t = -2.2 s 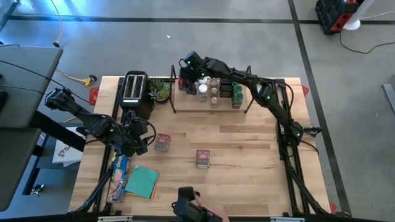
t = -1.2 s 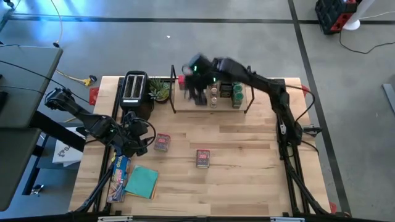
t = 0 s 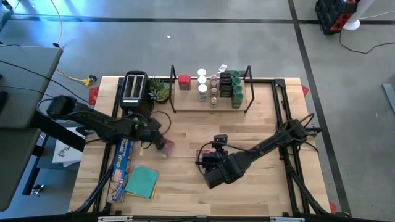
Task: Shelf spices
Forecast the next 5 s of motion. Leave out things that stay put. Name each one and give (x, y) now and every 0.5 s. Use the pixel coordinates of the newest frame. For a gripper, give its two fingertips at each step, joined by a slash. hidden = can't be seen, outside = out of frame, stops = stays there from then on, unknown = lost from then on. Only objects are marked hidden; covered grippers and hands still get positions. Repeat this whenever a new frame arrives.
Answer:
red-lidded spice tin: (166, 147) (170, 154) (174, 161) (174, 164) (174, 164) (173, 165) (173, 165) (173, 162) (174, 159) stops
robot's left gripper: (159, 133)/(163, 136) (171, 154)/(173, 157) (172, 158)/(173, 160) (171, 160)/(172, 162) (167, 168)/(168, 170) (168, 169)/(169, 171) (160, 165)/(161, 167) (166, 165)/(167, 166) (167, 163)/(169, 165) (161, 166)/(162, 168) (162, 164)/(163, 166)
robot's right gripper: (211, 151)/(212, 141) (190, 165)/(189, 155) (190, 177)/(187, 168) (183, 170)/(182, 160) (182, 169)/(181, 160) (181, 169)/(181, 160) (181, 169)/(180, 160) (179, 167)/(178, 157) (177, 172)/(176, 161) (176, 164)/(174, 153) (176, 159)/(174, 149)

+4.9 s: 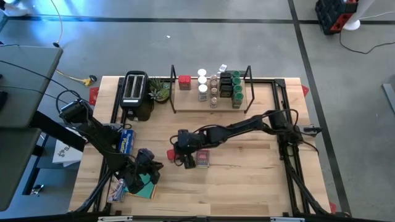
red-lidded spice tin: (173, 157) (173, 155) (177, 131) (183, 100) (186, 95) (186, 95) (186, 93) (186, 91) stops
robot's right gripper: (176, 159)/(175, 149) (172, 160)/(171, 150) (174, 135)/(174, 126) (181, 98)/(182, 90) (182, 95)/(183, 85) (186, 95)/(188, 91) (188, 93)/(189, 91) (186, 88)/(186, 87) (192, 88)/(193, 87) (192, 87)/(192, 86) (188, 88)/(188, 87)

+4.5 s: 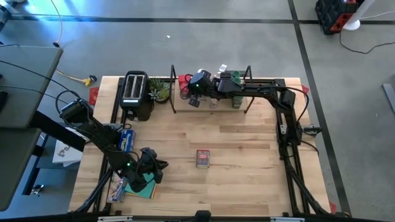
red-lidded spice tin: (203, 158) (203, 158) (203, 158) (203, 158) (203, 158) (203, 158) (202, 156) (200, 153) (195, 154) (192, 154) (191, 155)
robot's left gripper: (167, 163)/(168, 164) (167, 162)/(168, 164) (167, 163)/(168, 164) (168, 163)/(169, 165) (170, 163)/(171, 165) (187, 155)/(188, 156) (197, 153)/(198, 155) (192, 143)/(193, 145) (189, 149)/(190, 151) (183, 152)/(184, 154) (180, 152)/(181, 154)
robot's right gripper: (192, 87)/(192, 86) (188, 88)/(188, 87) (190, 92)/(190, 91) (187, 98)/(188, 97) (206, 154)/(206, 154) (214, 155)/(214, 155) (208, 149)/(208, 149) (203, 147)/(203, 147) (201, 148)/(201, 148) (198, 148)/(198, 148) (203, 144)/(203, 144)

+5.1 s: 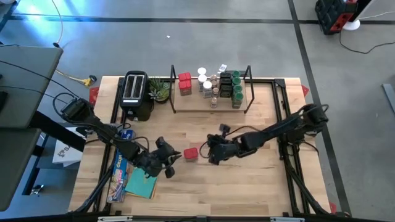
red-lidded spice tin: (191, 155) (191, 155) (191, 155) (191, 155) (195, 144) (191, 120) (188, 96) stops
robot's left gripper: (181, 153)/(181, 155) (189, 149)/(190, 160) (191, 147)/(193, 159) (192, 148)/(193, 159) (196, 139)/(197, 148) (192, 98)/(193, 107) (187, 88)/(188, 98) (187, 86)/(188, 96) (182, 82)/(185, 93) (175, 88)/(179, 99) (175, 89)/(179, 99)
robot's right gripper: (207, 142)/(207, 141) (232, 140)/(234, 136) (231, 148)/(233, 143) (231, 148)/(233, 143) (231, 148)/(233, 143) (231, 148)/(233, 143) (231, 148)/(233, 143) (230, 147)/(232, 142) (216, 111)/(218, 109) (213, 88)/(213, 88) (211, 88)/(211, 88)

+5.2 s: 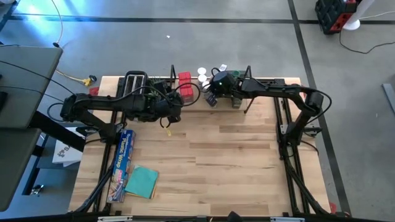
robot's left gripper: (175, 89)/(179, 99) (175, 89)/(179, 99) (175, 89)/(179, 100) (170, 95)/(175, 106) (155, 121)/(159, 130) (163, 121)/(164, 126) (149, 122)/(149, 125) (154, 126)/(154, 128) (154, 126)/(154, 128) (154, 124)/(154, 126) (154, 120)/(154, 122)
robot's right gripper: (211, 89)/(211, 89) (213, 86)/(213, 86) (209, 89)/(209, 89) (218, 89)/(218, 89) (248, 120)/(248, 120) (247, 133)/(247, 133) (249, 139)/(249, 139) (252, 133)/(252, 133) (249, 132)/(249, 132) (251, 138)/(251, 138) (249, 135)/(249, 135)

